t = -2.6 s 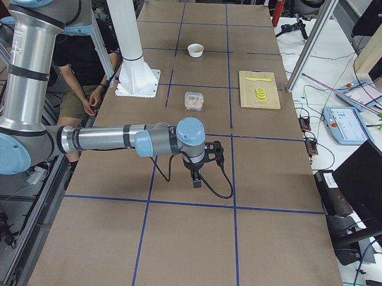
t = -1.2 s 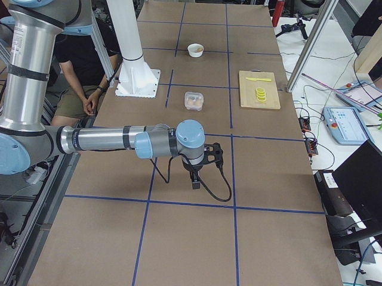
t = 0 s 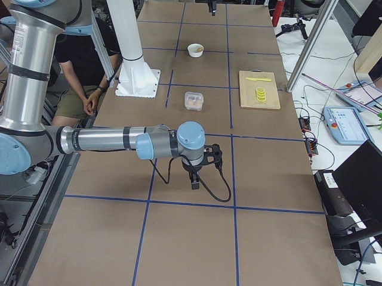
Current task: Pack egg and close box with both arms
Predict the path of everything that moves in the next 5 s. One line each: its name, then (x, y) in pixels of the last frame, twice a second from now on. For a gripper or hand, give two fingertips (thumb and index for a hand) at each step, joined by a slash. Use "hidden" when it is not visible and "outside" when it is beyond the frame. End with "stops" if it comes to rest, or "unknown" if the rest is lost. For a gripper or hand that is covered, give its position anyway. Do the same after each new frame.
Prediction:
robot's left gripper: (209, 15)/(212, 18) (204, 27)/(210, 29) (198, 38)/(207, 39) (196, 45)/(204, 47) (194, 48)/(202, 49) (193, 49)/(200, 51) (193, 50)/(200, 51) stops

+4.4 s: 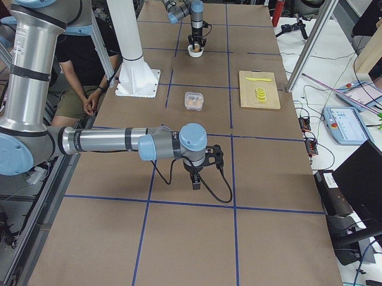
brown egg: (197, 48) (197, 46) (196, 45) (196, 57) (196, 72) (196, 85) (194, 88) (192, 90) (192, 95) (191, 98) hidden
hand on the left: (91, 110)/(93, 114) (91, 109)/(93, 114) (91, 109)/(93, 114) (91, 109)/(92, 114) (91, 109)/(92, 114) (91, 108)/(92, 113) (97, 101)/(97, 106) (102, 94)/(101, 99) (103, 93)/(102, 98) (104, 92)/(103, 98) outside
robot's left gripper: (193, 51)/(199, 53) (193, 52)/(198, 53) (193, 49)/(198, 51) (197, 50)/(202, 52) (198, 66)/(203, 68) (192, 87)/(196, 90) (188, 91)/(191, 94) (188, 92)/(192, 94) (188, 91)/(193, 95) (193, 86)/(198, 90) (202, 64)/(205, 67)
robot's right gripper: (193, 165)/(195, 185) (192, 166)/(195, 185) (192, 165)/(195, 185) (193, 164)/(196, 183) (193, 161)/(196, 181) (192, 158)/(195, 178) (192, 158)/(195, 178) (191, 159)/(194, 179) (191, 159)/(194, 179) (194, 154)/(196, 174) (204, 133)/(205, 150)

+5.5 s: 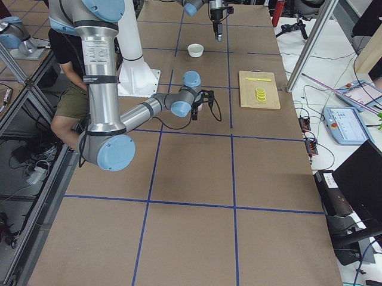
hand on the left: outside outside (106, 91)/(104, 97) outside outside (94, 107)/(93, 113) stops
robot's left gripper: (215, 41)/(218, 43) (222, 25)/(223, 27) (222, 10)/(221, 14) outside/(216, 4) outside outside outside outside outside outside outside
robot's right gripper: (196, 107)/(195, 120) (190, 81)/(188, 94) (201, 74)/(199, 88) (213, 93)/(211, 108) (209, 132)/(211, 149) (201, 160)/(204, 180) (192, 166)/(194, 186) (190, 167)/(192, 187) stops

